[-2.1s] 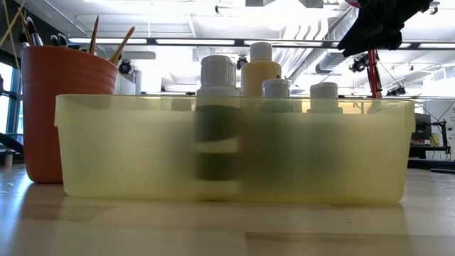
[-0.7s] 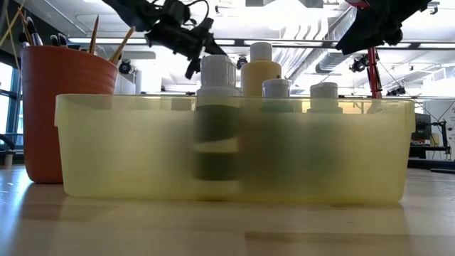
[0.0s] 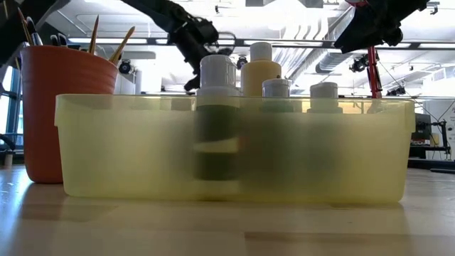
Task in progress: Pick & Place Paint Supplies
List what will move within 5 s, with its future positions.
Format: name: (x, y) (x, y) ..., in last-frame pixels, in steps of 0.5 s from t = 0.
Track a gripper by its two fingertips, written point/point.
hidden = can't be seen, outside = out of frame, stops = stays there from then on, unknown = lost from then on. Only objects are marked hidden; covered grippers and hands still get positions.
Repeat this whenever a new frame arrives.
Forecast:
robot's left gripper: (220, 95)/(229, 87) (222, 100)/(231, 93) (225, 96)/(234, 90) (223, 99)/(233, 93) (221, 114)/(232, 109) (222, 122)/(233, 118) (222, 122)/(232, 118) (221, 122)/(232, 119) (227, 128)/(238, 125) (225, 129)/(235, 127) (234, 127)/(239, 125)

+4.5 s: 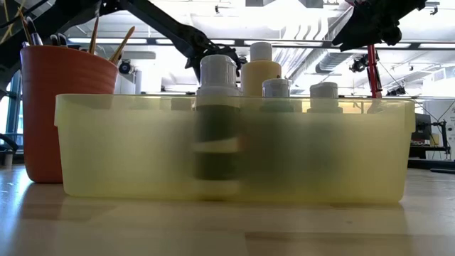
robot's left gripper: (225, 129)/(235, 127) (235, 127)/(239, 125) (238, 128)/(237, 130) (234, 141)/(235, 142) (241, 130)/(246, 130) (240, 133)/(240, 133) (232, 150)/(233, 150) (239, 137)/(239, 137) (228, 150)/(228, 150) (222, 139)/(222, 139) (224, 123)/(222, 122)

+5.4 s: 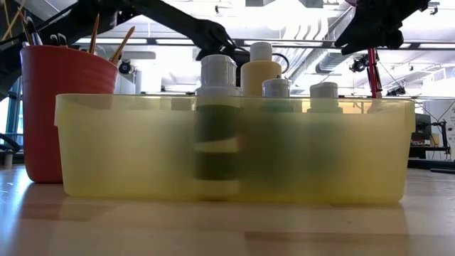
dark blue paint bottle: hidden hidden hidden hidden hidden hidden hidden hidden (209, 33) (193, 11) (168, 1)
robot's left gripper: (234, 130)/(226, 128) (231, 156)/(224, 159) (231, 156)/(226, 158) (231, 156)/(228, 158) (231, 156)/(229, 157) (244, 144)/(244, 145) (257, 84)/(259, 80) (247, 23)/(246, 16) (230, 21)/(230, 15) outside outside

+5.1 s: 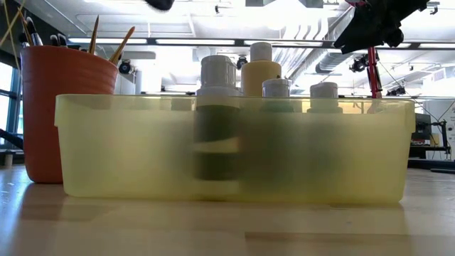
dark blue paint bottle: (162, 0) (156, 15) (160, 44) (164, 72) (168, 101) (173, 129) (177, 158) (179, 169) stops
red cup of paintbrushes: (68, 112) (68, 112) (64, 111) (61, 111) (53, 115) (42, 124) (31, 132) (27, 136) stops
robot's left gripper: outside outside (180, 5)/outside (183, 30)/(194, 19) (184, 55)/(197, 42) (196, 27)/(218, 5) outside outside outside outside outside
robot's right gripper: (335, 46)/(341, 51) (335, 46)/(341, 52) (335, 44)/(340, 51) (335, 44)/(340, 51) (335, 44)/(340, 51) (335, 43)/(339, 51) (335, 44)/(339, 51) (336, 45)/(340, 52) (356, 66)/(359, 71) (351, 61)/(354, 67) (346, 56)/(350, 63)

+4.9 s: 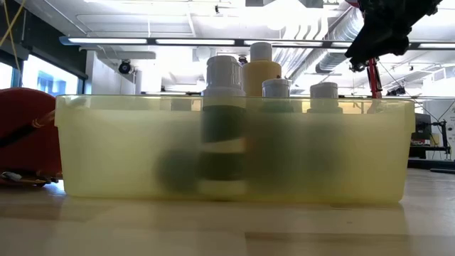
robot's left gripper: outside outside outside outside outside outside (129, 2)/(129, 2) outside (150, 39)/(150, 39) (131, 66)/(131, 66) (59, 38)/(59, 38)
robot's right gripper: (346, 56)/(350, 63) (346, 57)/(351, 63) (356, 59)/(357, 67) (355, 58)/(356, 66) (355, 58)/(356, 66) (355, 58)/(356, 66) (353, 59)/(355, 66) (354, 61)/(356, 68) stops

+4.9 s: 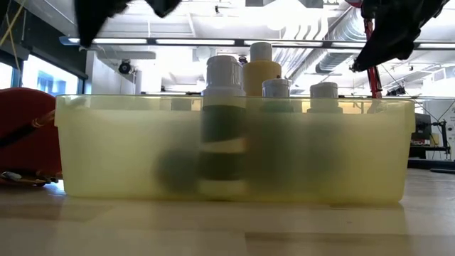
robot's left gripper: (84, 49)/(84, 49) (43, 33)/(43, 33) (30, 71)/(35, 72) (38, 95)/(45, 101) outside outside outside (93, 42)/(93, 42) outside outside outside

